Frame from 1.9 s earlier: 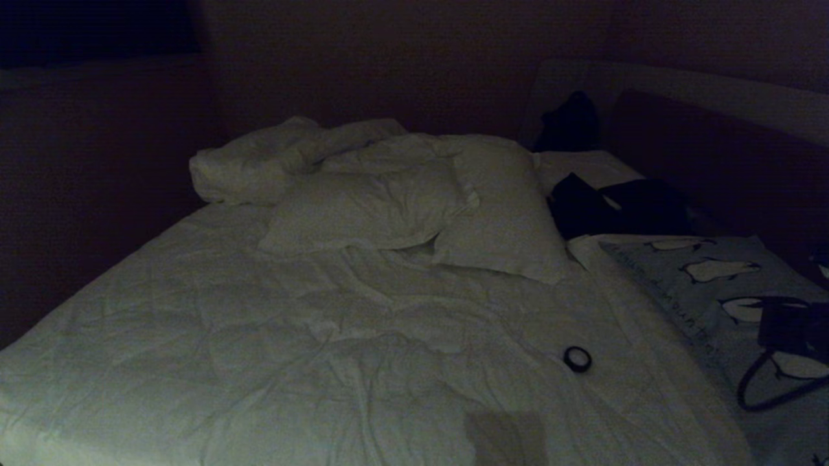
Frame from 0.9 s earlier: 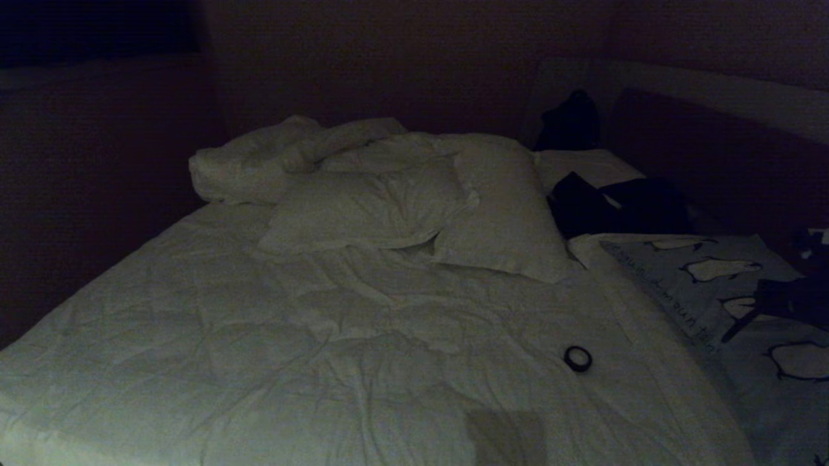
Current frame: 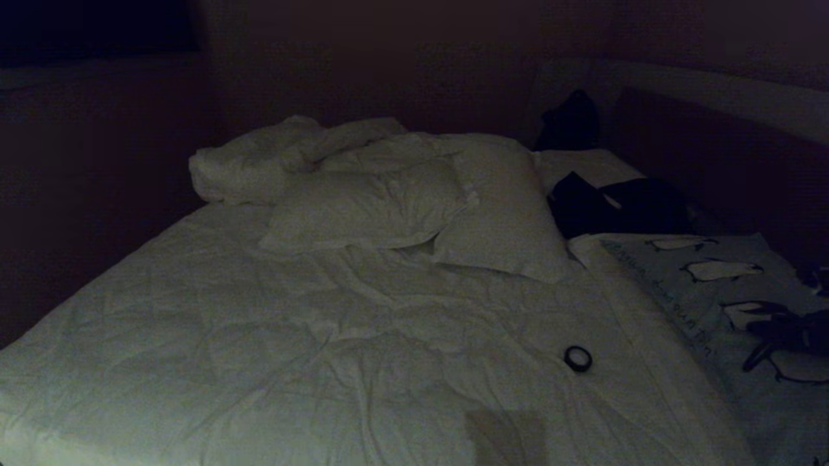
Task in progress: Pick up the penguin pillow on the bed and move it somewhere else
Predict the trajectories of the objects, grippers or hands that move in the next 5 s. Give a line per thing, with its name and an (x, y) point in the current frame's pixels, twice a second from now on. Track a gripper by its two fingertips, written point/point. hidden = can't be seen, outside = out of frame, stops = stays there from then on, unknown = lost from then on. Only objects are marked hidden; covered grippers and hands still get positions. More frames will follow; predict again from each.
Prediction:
blue penguin pillow: (751, 324) (745, 325) (742, 325) (743, 324) (749, 320) (759, 306) (767, 274) (767, 242) (755, 196) (737, 188) (732, 204)
right gripper: (797, 273)/(828, 280) (774, 298)/(823, 301) (768, 308)/(816, 311) (777, 302)/(808, 305) (795, 285)/(808, 288) (793, 283)/(806, 287) outside outside outside outside outside

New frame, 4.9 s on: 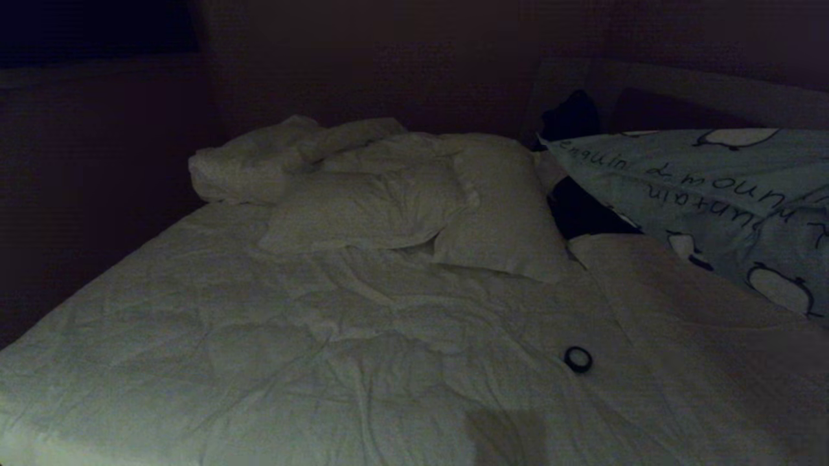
blue penguin pillow: (732, 203) (729, 208) (730, 212) (733, 219) (730, 218) (735, 222) (733, 217) (732, 217) (736, 211) (746, 202) hidden

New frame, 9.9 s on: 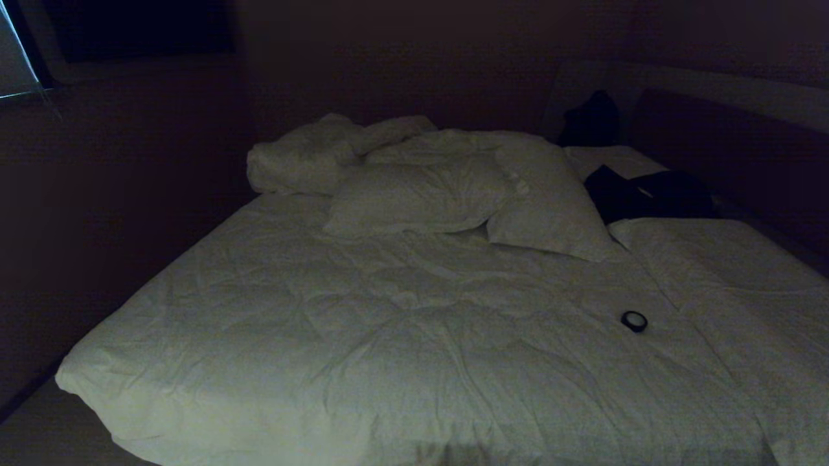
right gripper: outside outside outside outside outside outside outside outside (776, 207)/(823, 210) (721, 200)/(772, 203) (776, 206)/(818, 209)

